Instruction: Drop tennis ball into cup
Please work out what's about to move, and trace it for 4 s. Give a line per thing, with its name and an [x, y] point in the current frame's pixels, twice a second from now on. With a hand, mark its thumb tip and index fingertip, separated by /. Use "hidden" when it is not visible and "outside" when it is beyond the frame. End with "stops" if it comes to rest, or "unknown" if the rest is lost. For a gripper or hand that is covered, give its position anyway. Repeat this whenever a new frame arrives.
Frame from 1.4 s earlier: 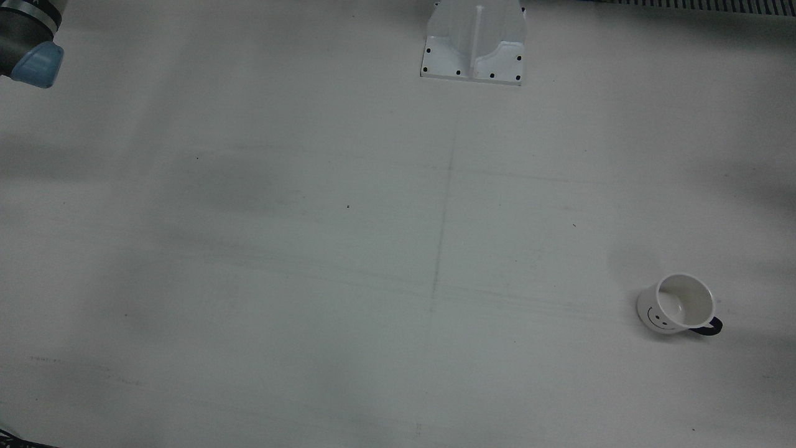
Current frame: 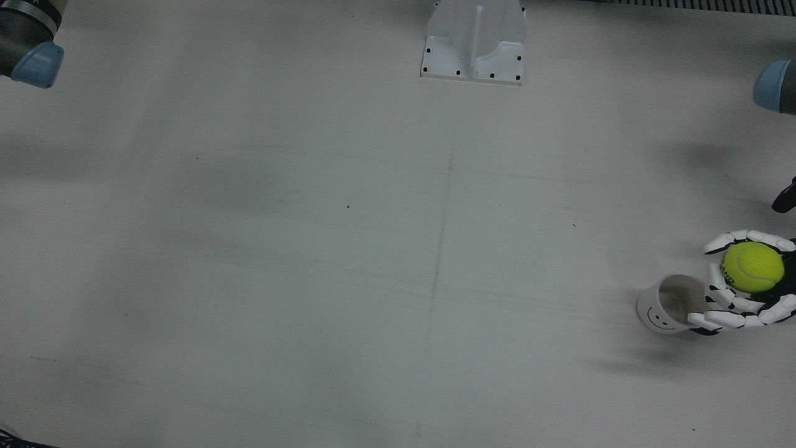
yellow tennis ball: [752, 266] [729, 275] [705, 284] [689, 291] [682, 297] [675, 302] stops
five-fingered robot hand: [706, 251]/[690, 317] [686, 258]/[670, 323] [665, 264]/[650, 329] [657, 265]/[647, 335] [663, 261]/[660, 342] [669, 257]/[673, 348] outside outside outside

